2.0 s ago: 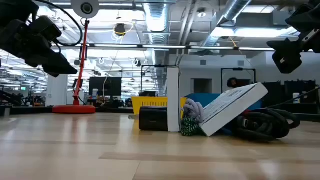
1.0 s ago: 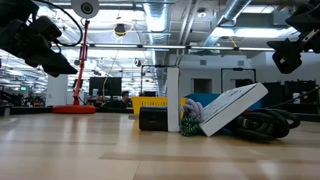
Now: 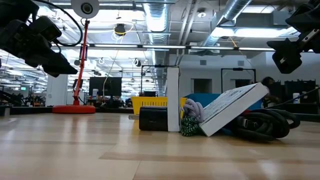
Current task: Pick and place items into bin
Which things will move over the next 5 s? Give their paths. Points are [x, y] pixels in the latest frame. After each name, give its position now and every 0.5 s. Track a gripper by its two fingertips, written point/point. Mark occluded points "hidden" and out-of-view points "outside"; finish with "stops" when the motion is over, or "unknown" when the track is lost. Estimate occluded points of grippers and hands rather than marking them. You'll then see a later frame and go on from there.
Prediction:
robot's right gripper: [287, 23]/[269, 44] [287, 23]/[269, 44] [287, 23]/[269, 44] [279, 28]/[263, 46] [269, 7]/[257, 27] [262, 3]/[255, 22] outside/[256, 14] [257, 17]/[253, 37] [257, 55]/[260, 74] [250, 64]/[257, 85] [244, 73]/[253, 97]

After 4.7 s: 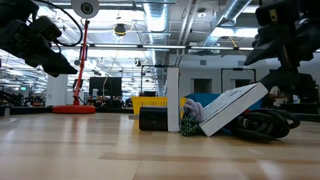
white box with barcode label: [231, 109] [231, 109] [231, 109] [231, 109] [231, 109] [231, 109] [231, 109] [231, 109] [230, 108] [226, 108] [224, 109]
slim white box: [174, 100] [174, 100] [174, 100] [174, 100] [174, 100] [174, 100] [174, 100] [174, 100] [173, 100] [169, 99] [166, 99]
small black box: [154, 118] [154, 118] [154, 118] [154, 118] [154, 118] [154, 118] [154, 118] [154, 118] [152, 118] [149, 118] [145, 118]
lavender rope bundle: [193, 111] [193, 111] [193, 111] [193, 111] [193, 111] [193, 111] [193, 111] [193, 111] [192, 111] [189, 111] [186, 111]
green patterned rope bundle: [190, 126] [190, 126] [190, 126] [190, 126] [190, 126] [190, 126] [190, 126] [190, 126] [189, 126] [186, 126] [183, 126]
black cable with red tie: [267, 123] [267, 123] [267, 123] [267, 123] [267, 123] [267, 123] [267, 123] [267, 123] [269, 122] [273, 119] [276, 119]
robot's right gripper: [244, 65]/[252, 87] [243, 76]/[252, 100] [234, 79]/[244, 103] [226, 77]/[236, 101] [226, 80]/[237, 103] [226, 84]/[238, 106] [225, 84]/[236, 106] [224, 82]/[235, 104] [221, 79]/[233, 101] [212, 88]/[225, 111] [213, 91]/[224, 110]

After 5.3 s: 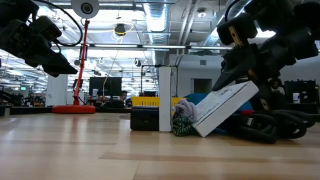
white box with barcode label: [222, 107] [223, 107] [223, 107] [218, 80] [201, 62] [193, 62] [204, 73] [214, 85] hidden hidden hidden
slim white box: [166, 99] [157, 100] [149, 102] stops
small black box: [145, 118] [137, 118] [130, 118] stops
lavender rope bundle: [185, 111] [182, 111] [179, 112] stops
black cable with red tie: [277, 123] [279, 123] [280, 123] [284, 124] stops
robot's right gripper: [213, 91]/[218, 100] [214, 92]/[216, 97] [216, 89]/[219, 94] [216, 66]/[217, 70] [205, 51]/[206, 54] [200, 54]/[201, 56] [211, 72]/[212, 74] [211, 73]/[213, 75] [210, 71]/[212, 74] [205, 63]/[206, 66] [204, 53]/[204, 56]

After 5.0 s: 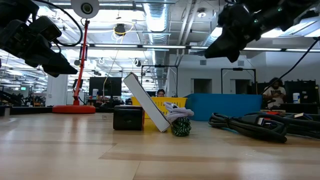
robot's left gripper: [76, 73]/[69, 67] [77, 72]/[69, 66] [86, 58]/[82, 51] [89, 49]/[85, 42] [101, 51]/[98, 48] [121, 53]/[118, 60] [132, 59]/[125, 71] [137, 65]/[125, 79] [135, 69]/[120, 84] [132, 80]/[116, 95] [142, 80]/[126, 96]
robot's right gripper: [204, 53]/[204, 56] [204, 52]/[204, 55] [202, 49]/[202, 52] [202, 49]/[201, 50] [202, 49]/[201, 49] [202, 49]/[201, 50] [202, 49]/[201, 50] stops

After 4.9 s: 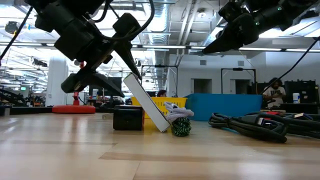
slim white box: [147, 102] [147, 102] [147, 102] [147, 102] [147, 102] [147, 102] [147, 102] [147, 102] [148, 101] [150, 96] [162, 84]
lavender rope bundle: [178, 112] [178, 112] [178, 112] [178, 112] [178, 112] [178, 112] [178, 112] [178, 112] [179, 112] [183, 112] [193, 116]
robot's left gripper: [141, 80]/[126, 96] [142, 80]/[127, 96] [143, 81]/[128, 97] [145, 78]/[130, 95] [147, 82]/[131, 98] [147, 81]/[131, 98] [147, 84]/[131, 100] [145, 86]/[134, 97] [144, 88]/[137, 95] [148, 83]/[146, 85] [153, 75]/[152, 77]

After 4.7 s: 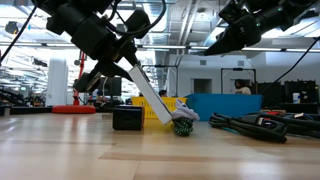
slim white box: [151, 94] [169, 76] [186, 58] [200, 39] [209, 44] [216, 57] [213, 57] [212, 60] hidden hidden hidden
lavender rope bundle: [184, 111] [200, 118] [215, 125] stops
robot's left gripper: [148, 83]/[147, 85] [156, 71]/[154, 73] [168, 52]/[167, 55] [183, 37]/[183, 39] [193, 45]/[193, 46] [200, 52]/[199, 54] [198, 54]/[198, 56] [199, 52]/[198, 54] [199, 48]/[196, 57] [184, 49]/[181, 57] [163, 29]/[164, 32]
robot's right gripper: [205, 54]/[203, 54] [204, 53]/[203, 54] [200, 39]/[199, 40] [207, 17]/[206, 18] [207, 13]/[207, 14] [211, 12]/[210, 14] [211, 12]/[211, 13] [211, 12]/[211, 13] [211, 12]/[211, 14] [213, 21]/[212, 22] [223, 44]/[222, 47]

